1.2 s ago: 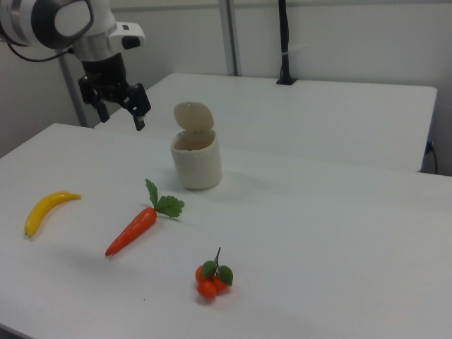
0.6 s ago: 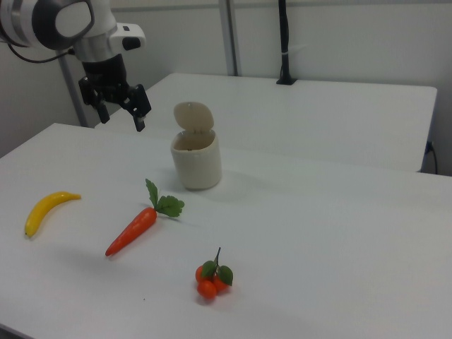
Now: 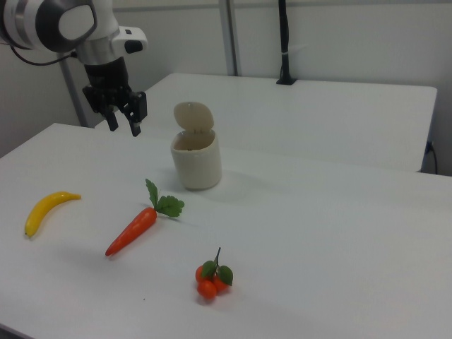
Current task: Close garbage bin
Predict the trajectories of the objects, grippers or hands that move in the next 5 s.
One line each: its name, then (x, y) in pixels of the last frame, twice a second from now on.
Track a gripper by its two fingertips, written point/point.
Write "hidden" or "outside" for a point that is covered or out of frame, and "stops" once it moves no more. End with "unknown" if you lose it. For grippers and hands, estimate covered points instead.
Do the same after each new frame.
beige garbage bin lid: (194, 117) (194, 117) (194, 117) (194, 117) (194, 117) (194, 117) (194, 117) (194, 117) (194, 118) (194, 122) (194, 127)
gripper: (139, 134)/(117, 130) (131, 134)/(126, 134) (131, 131)/(131, 131) (139, 129)/(139, 129) (154, 118)/(154, 118) (177, 97)/(177, 97) (199, 85)/(199, 85) (194, 88)/(194, 88) (196, 98)/(196, 98) (198, 103)/(198, 103) (197, 113)/(197, 113)

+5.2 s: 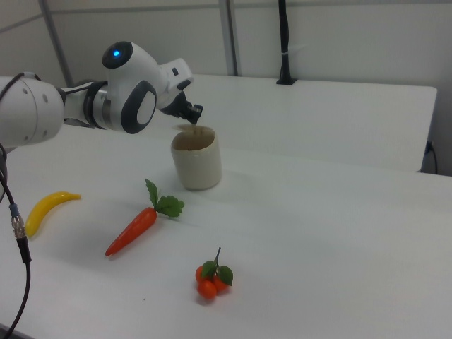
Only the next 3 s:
beige garbage bin lid: (194, 129) (194, 136) (194, 138) stops
gripper: (196, 122)/(196, 122) (191, 138)/(191, 138) (192, 147)/(191, 147) (192, 145)/(192, 145) (177, 135)/(177, 135) (148, 131)/(134, 127) (127, 121)/(100, 110)

